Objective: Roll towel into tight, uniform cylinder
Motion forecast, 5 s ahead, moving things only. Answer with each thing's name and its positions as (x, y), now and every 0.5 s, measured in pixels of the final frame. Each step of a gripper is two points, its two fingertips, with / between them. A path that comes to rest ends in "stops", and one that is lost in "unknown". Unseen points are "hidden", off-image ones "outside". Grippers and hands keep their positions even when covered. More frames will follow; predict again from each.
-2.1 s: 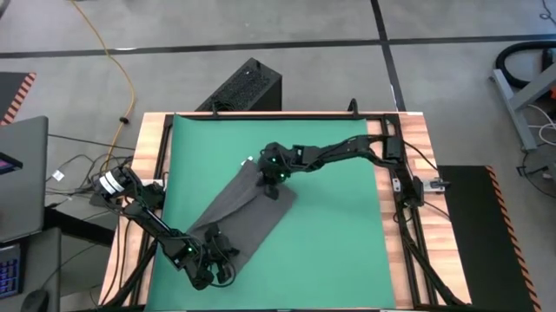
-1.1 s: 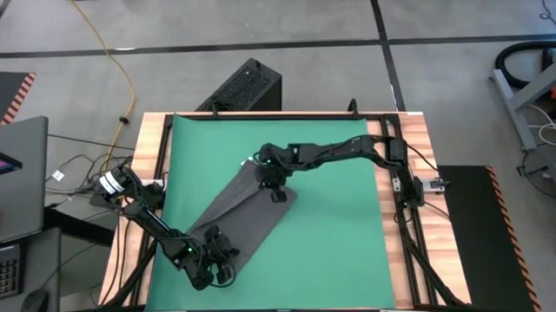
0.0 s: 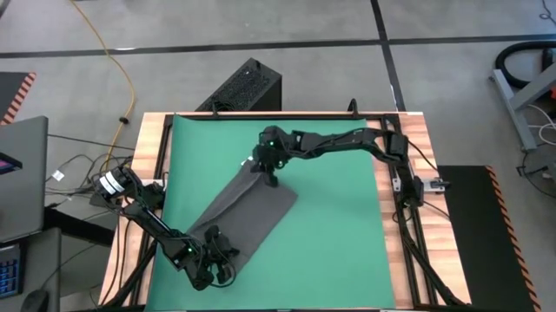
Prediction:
gray towel: (241, 217) (241, 217) (241, 217) (242, 214) (250, 205) (253, 205) (253, 205) (253, 206) (255, 210) (258, 214) (260, 214)
robot's left gripper: (236, 250)/(236, 250) (236, 250)/(236, 250) (236, 251)/(236, 251) (237, 248)/(237, 248) (261, 240)/(261, 240) (288, 231)/(288, 231) (234, 226)/(234, 226) (220, 227)/(220, 227) (215, 229)/(215, 229) (221, 241)/(221, 241) (231, 257)/(231, 257)
robot's right gripper: (250, 171)/(250, 171) (252, 191)/(252, 190) (239, 172)/(239, 172) (240, 163)/(240, 163) (294, 187)/(294, 186) (318, 235)/(318, 235) (269, 252)/(269, 252) (239, 252)/(239, 251) (255, 252)/(255, 252) (269, 263)/(270, 263) (282, 256)/(282, 256)

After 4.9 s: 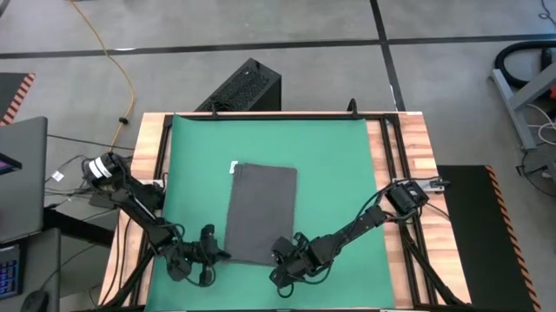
robot's left gripper: (231, 258)/(231, 258) (241, 255)/(241, 255) (244, 257)/(244, 257) (243, 261)/(243, 261) (243, 260)/(243, 260) (242, 259)/(242, 259) (243, 259)/(243, 259) (245, 262)/(245, 262) stops
robot's right gripper: (281, 258)/(281, 257) (281, 254)/(281, 254) (280, 254)/(280, 254) (279, 258)/(279, 258) (254, 263)/(255, 263) (272, 264)/(272, 264) (269, 264)/(269, 264) (295, 270)/(295, 268) (294, 279)/(291, 262) (290, 275)/(287, 259) (294, 265)/(294, 254)

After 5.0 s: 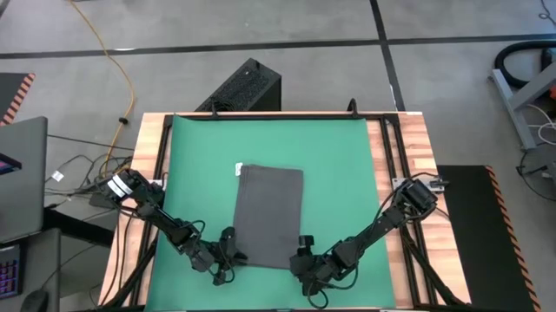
gray towel: (268, 217) (266, 217) (265, 218) (265, 218) (265, 218) (266, 219) (268, 220) (270, 222) (273, 218) (279, 211) (284, 215)
robot's left gripper: (245, 260)/(244, 265) (247, 272)/(245, 276) (235, 266)/(231, 273) (240, 260)/(231, 273) (242, 257)/(234, 268) (239, 264)/(238, 265) (243, 270)/(243, 270) (249, 265)/(249, 266) (252, 256)/(252, 256) (252, 244)/(252, 244) (255, 245)/(255, 245)
robot's right gripper: (294, 265)/(294, 254) (295, 259)/(295, 258) (295, 261)/(295, 260) (296, 264)/(296, 263) (296, 265)/(296, 263) (295, 266)/(295, 264) (297, 271)/(297, 270) (295, 267)/(295, 266) (298, 264)/(298, 263) (297, 260)/(298, 259) (303, 265)/(303, 264)

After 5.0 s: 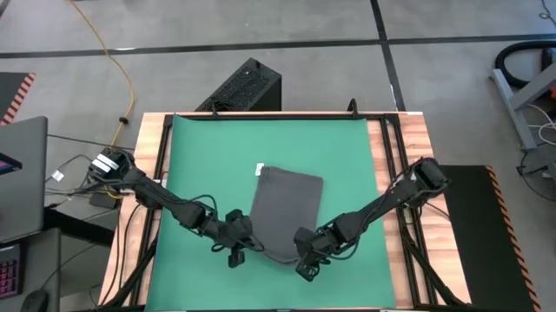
gray towel: (284, 215) (288, 207) (288, 204) stops
robot's left gripper: (255, 245)/(255, 245) (259, 230)/(259, 230) (257, 225)/(257, 225) (254, 221)/(254, 222) (255, 220)/(255, 220) (256, 218)/(256, 218) (256, 218)/(256, 218) (256, 218)/(256, 218) (261, 224)/(260, 230) (253, 223)/(252, 227) (259, 233)/(259, 233)
robot's right gripper: (303, 265)/(303, 264) (310, 251)/(310, 250) (309, 241)/(310, 241) (308, 239)/(309, 238) (304, 239)/(306, 236) (298, 240)/(300, 232) (290, 232)/(292, 226) (300, 237)/(302, 232) stops

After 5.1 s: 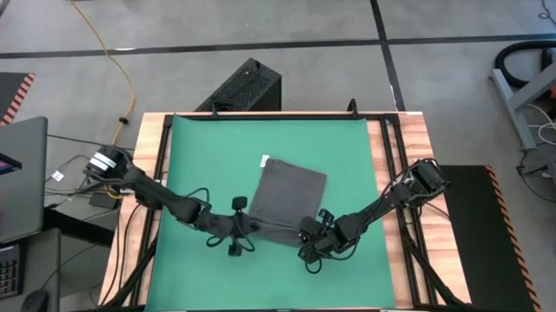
gray towel: (285, 202) (285, 202) (286, 203) (288, 205) (288, 205) (288, 206) (284, 210) (284, 212) (287, 214) (292, 216) (293, 215)
robot's left gripper: (261, 229)/(261, 229) (262, 225)/(262, 225) (260, 226)/(260, 226) (260, 226)/(260, 226) (260, 227)/(260, 227) (259, 231)/(259, 231) (261, 241)/(261, 241) (267, 233)/(267, 233) (268, 235)/(268, 235) (261, 238)/(261, 238) (261, 244)/(261, 244)
robot's right gripper: (302, 240)/(305, 235) (302, 240)/(305, 235) (303, 241)/(306, 232) (295, 251)/(296, 237) (302, 250)/(303, 237) (308, 249)/(309, 241) (307, 251)/(307, 250) (308, 253)/(308, 252) (308, 253)/(308, 252) (310, 261)/(310, 260) (311, 252)/(312, 251)

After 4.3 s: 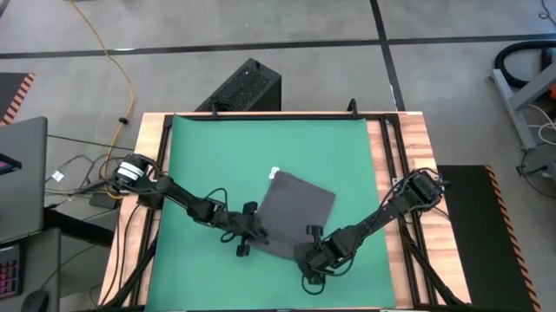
gray towel: (292, 216) (293, 215) (293, 215) (294, 213) (293, 210) (289, 207) (290, 202) (290, 198) stops
robot's left gripper: (264, 234)/(264, 234) (261, 242)/(261, 242) (260, 245)/(260, 245) (260, 245)/(260, 245) (260, 245)/(260, 245) (261, 244)/(261, 244) (262, 244)/(262, 244) (262, 244)/(262, 244) (260, 237)/(260, 237) (280, 247)/(280, 247) (286, 236)/(286, 236)
robot's right gripper: (310, 262)/(310, 261) (309, 257)/(310, 255) (315, 254)/(315, 252) (316, 247)/(316, 246) (317, 233)/(318, 232) (313, 220)/(314, 219) (319, 214)/(320, 213) stops

